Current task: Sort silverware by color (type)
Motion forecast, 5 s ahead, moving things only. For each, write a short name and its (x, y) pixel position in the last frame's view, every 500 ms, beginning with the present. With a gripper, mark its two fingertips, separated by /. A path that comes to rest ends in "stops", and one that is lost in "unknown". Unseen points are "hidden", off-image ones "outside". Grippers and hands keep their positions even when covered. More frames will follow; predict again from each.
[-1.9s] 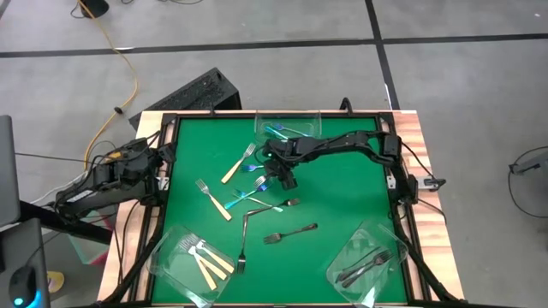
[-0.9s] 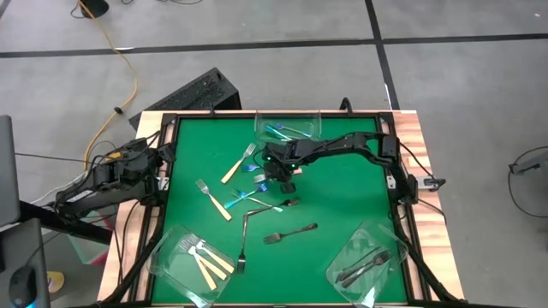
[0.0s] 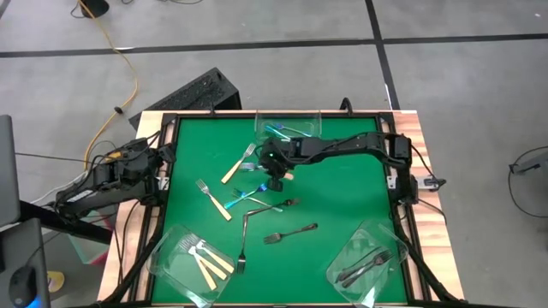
silver fork with wooden handle: (266, 171) (241, 177) (225, 184) (225, 197) (235, 220) (244, 237) (228, 241) (198, 241) (196, 244) (203, 249) (207, 253)
robot's right gripper: (265, 173)/(265, 172) (239, 178)/(239, 177) (223, 186)/(223, 183) (223, 195)/(223, 193) (231, 226)/(231, 224) (247, 236)/(248, 233) (221, 239)/(223, 237) (190, 239)/(191, 236) (197, 247)/(198, 245) (201, 249)/(202, 248) (197, 252)/(198, 250)

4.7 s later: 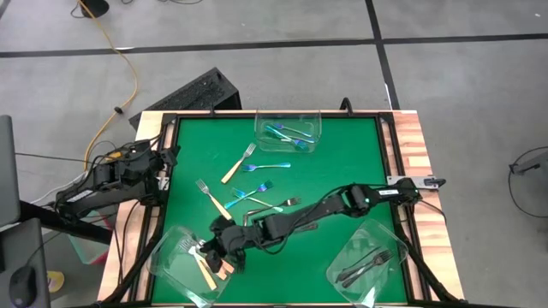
robot's right gripper: (199, 249)/(200, 248) (194, 248)/(195, 247) (192, 251)/(193, 249) (199, 256)/(199, 254) (201, 256)/(202, 254) (201, 256)/(202, 254) (201, 257)/(202, 253) (199, 257)/(201, 252) (184, 252)/(185, 248) (181, 239)/(179, 233) (228, 215)/(230, 207)

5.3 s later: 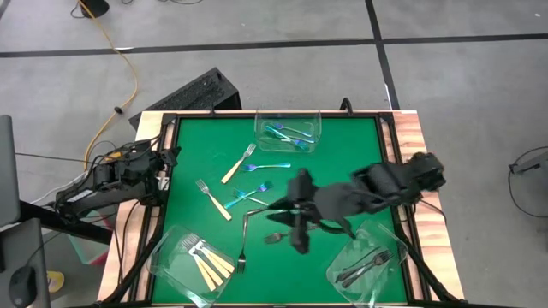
robot's right gripper: (267, 218)/(269, 208) (338, 220)/(341, 209) (363, 214)/(365, 202) (391, 137)/(394, 126) (398, 122)/(401, 113) (376, 163)/(377, 155) (370, 198)/(366, 189) (360, 171)/(356, 162) (329, 157)/(326, 151) (355, 129)/(350, 121) (376, 136)/(370, 127)

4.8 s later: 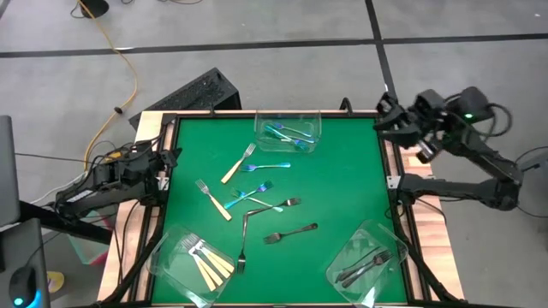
robot's right gripper: (378, 133)/(370, 124) (365, 153)/(359, 146) (325, 158)/(322, 151) (289, 169)/(288, 161) (280, 167)/(282, 157) (283, 160)/(287, 150) (267, 168)/(271, 158) (243, 172)/(246, 161) (246, 171)/(250, 160) (248, 175)/(252, 165) (253, 176)/(257, 167)

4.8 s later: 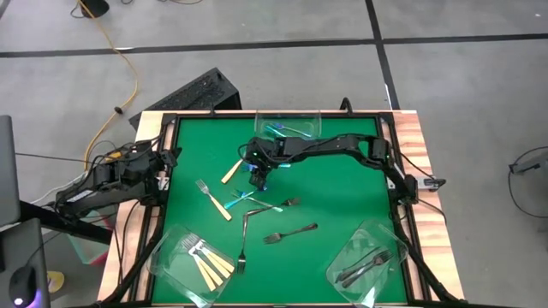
robot's right gripper: (251, 174)/(255, 165) (256, 177)/(259, 168) (256, 183)/(258, 177) (253, 186)/(254, 180) (251, 200)/(249, 187) (250, 200)/(247, 187) (256, 198)/(253, 185) (252, 197)/(249, 184) (254, 198)/(252, 186) stops

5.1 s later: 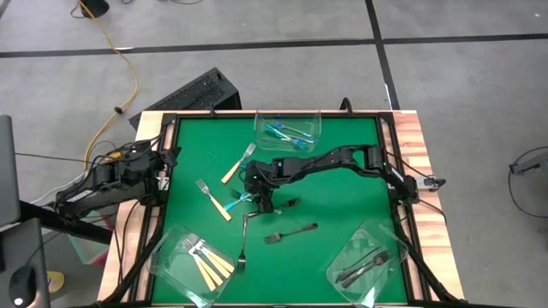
robot's right gripper: (254, 203)/(253, 192) (246, 194)/(245, 184) (253, 197)/(251, 188) (251, 195)/(249, 185) (251, 195)/(248, 186) (252, 194)/(249, 184) (245, 184)/(243, 174) (252, 191)/(249, 181) (255, 190)/(252, 182) (255, 187)/(254, 186) (254, 190)/(253, 180)

